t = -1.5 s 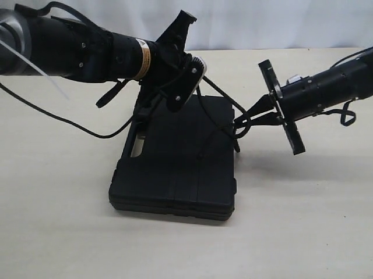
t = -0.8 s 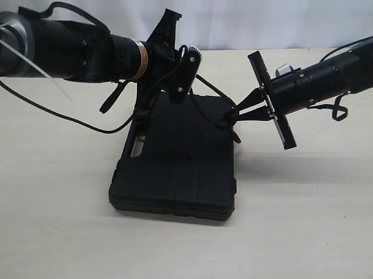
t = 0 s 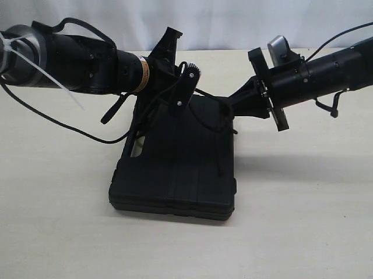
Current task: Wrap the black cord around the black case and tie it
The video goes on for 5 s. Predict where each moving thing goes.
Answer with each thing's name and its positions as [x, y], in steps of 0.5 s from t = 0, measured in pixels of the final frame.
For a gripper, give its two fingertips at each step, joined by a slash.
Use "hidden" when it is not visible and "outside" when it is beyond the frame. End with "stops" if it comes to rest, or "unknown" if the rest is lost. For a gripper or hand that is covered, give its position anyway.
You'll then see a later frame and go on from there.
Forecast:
black case: [177, 158] [177, 158] [177, 158] [177, 158] [178, 161] [180, 165] [181, 168] [178, 169] [119, 135] [115, 144] [119, 141]
black cord: [212, 120] [216, 130] [220, 139] [224, 137] [233, 135] [244, 135] [254, 134] [255, 133] [225, 109] [219, 119] [221, 124]
robot's left gripper: [182, 78]/[180, 83] [182, 78]/[180, 83] [183, 78]/[181, 83] [183, 77]/[181, 83] [187, 58]/[196, 82] [103, 98]/[130, 121] [119, 133]/[146, 149] [136, 151]/[145, 155] [80, 128]/[88, 128] [71, 147]/[79, 145] [75, 143]/[83, 140]
robot's right gripper: [219, 108]/[222, 113] [241, 75]/[255, 103] [234, 162]/[258, 161] [226, 163]/[230, 162] [264, 123]/[267, 123] [289, 104]/[291, 105] [289, 103]/[291, 103] [289, 98]/[291, 98] [325, 77]/[328, 77] [371, 107]/outside outside

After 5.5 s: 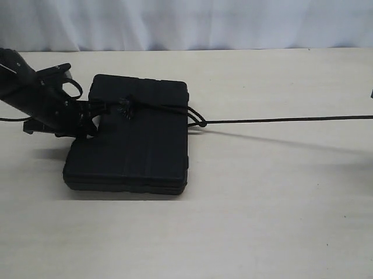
black cord: [226, 121] [226, 116] [226, 112] stops
robot's left gripper: [86, 134]/[94, 132] [76, 120]/[97, 114] [86, 81]/[88, 81] outside outside outside outside outside outside outside outside
robot's right gripper: outside [367, 107]/outside [369, 84]/[372, 85] outside outside outside outside outside stops

